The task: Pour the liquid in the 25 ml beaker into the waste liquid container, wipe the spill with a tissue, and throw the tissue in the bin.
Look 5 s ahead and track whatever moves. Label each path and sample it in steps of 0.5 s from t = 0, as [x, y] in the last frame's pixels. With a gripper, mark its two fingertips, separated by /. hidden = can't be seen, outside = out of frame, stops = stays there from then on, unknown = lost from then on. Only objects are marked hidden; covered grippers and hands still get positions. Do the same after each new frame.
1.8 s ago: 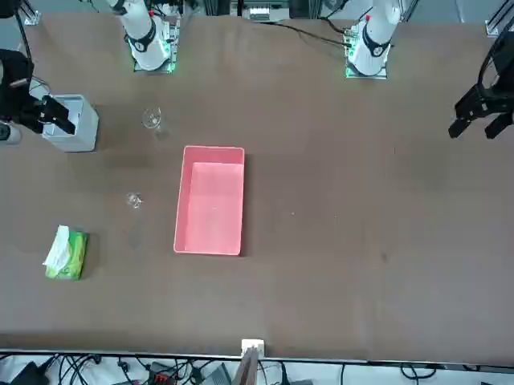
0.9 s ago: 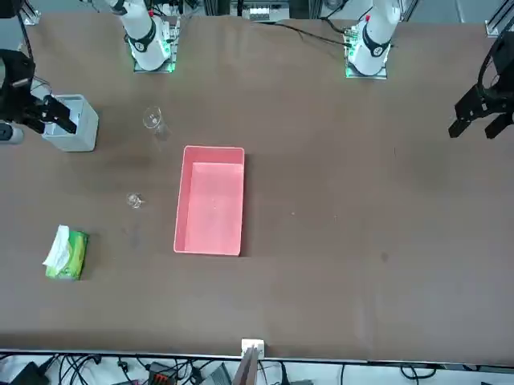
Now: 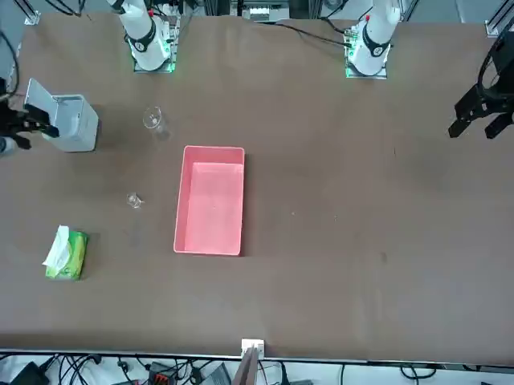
left gripper: [58, 135]/[30, 147] [50, 136]/[28, 160] [64, 141]/[53, 172] [86, 145]/[79, 177] [104, 149]/[101, 180] [112, 153]/[109, 182] [118, 157]/[116, 184] [121, 161]/[118, 187] [122, 163]/[119, 189] [122, 167]/[119, 193] [123, 173]/[119, 199]

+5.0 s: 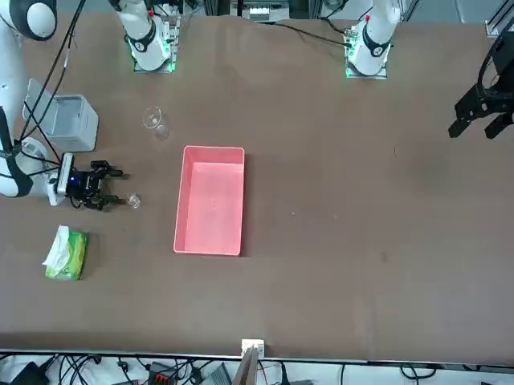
left gripper: [123, 173]/[119, 199] [126, 177]/[122, 203] [127, 181]/[125, 208] [127, 183]/[126, 210] [129, 184]/[128, 211] [131, 185]/[130, 212] [131, 186]/[130, 212] stops

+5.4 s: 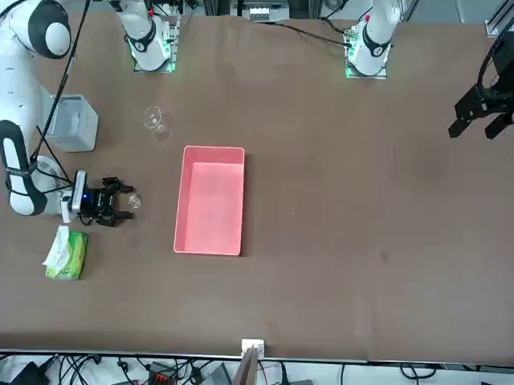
small glass beaker: [135, 201] [135, 201] [136, 202] [137, 204] [137, 206] [137, 206] [135, 207] [131, 209] [127, 211] stops
left gripper: [133, 189]/[133, 215] [134, 190]/[133, 217] [139, 192]/[137, 218] [139, 192]/[138, 217] [141, 197]/[140, 214] [141, 197]/[141, 213] [139, 198]/[139, 215] [135, 200]/[135, 217] [132, 201]/[131, 218] stops

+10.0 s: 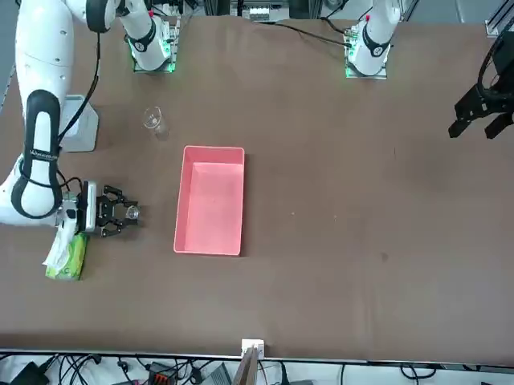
small glass beaker: [133, 213] [135, 213] [135, 213] [138, 212] [140, 212] [139, 214] [138, 214] [138, 214] [139, 214] [142, 213] [148, 211]
left gripper: [138, 203]/[137, 222] [139, 204]/[139, 222] [140, 203]/[140, 222] [143, 203]/[142, 222] [145, 203]/[144, 222] [144, 204]/[144, 223] [144, 205]/[143, 224] [144, 205]/[143, 224] [145, 204]/[144, 223] [148, 203]/[147, 223] [154, 202]/[152, 221]

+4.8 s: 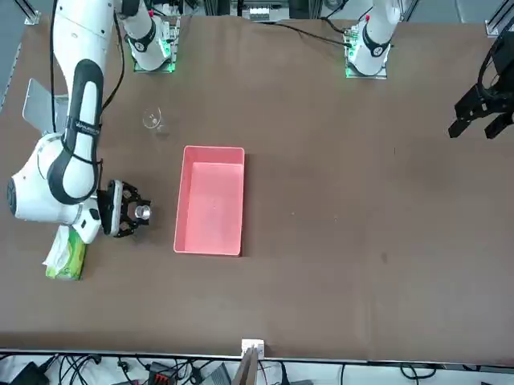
small glass beaker: [144, 213] [151, 210] [157, 209] [161, 208] [164, 206] [168, 206] [169, 206] [173, 207] hidden hidden hidden
left gripper: [150, 203]/[149, 222] [158, 201]/[156, 220] [164, 199]/[162, 219] [168, 198]/[165, 218] [172, 196]/[169, 216] [174, 196]/[171, 216] [176, 197]/[172, 217] [180, 197]/[175, 217] [180, 198]/[175, 217] [183, 197]/[177, 216] [186, 195]/[180, 215]

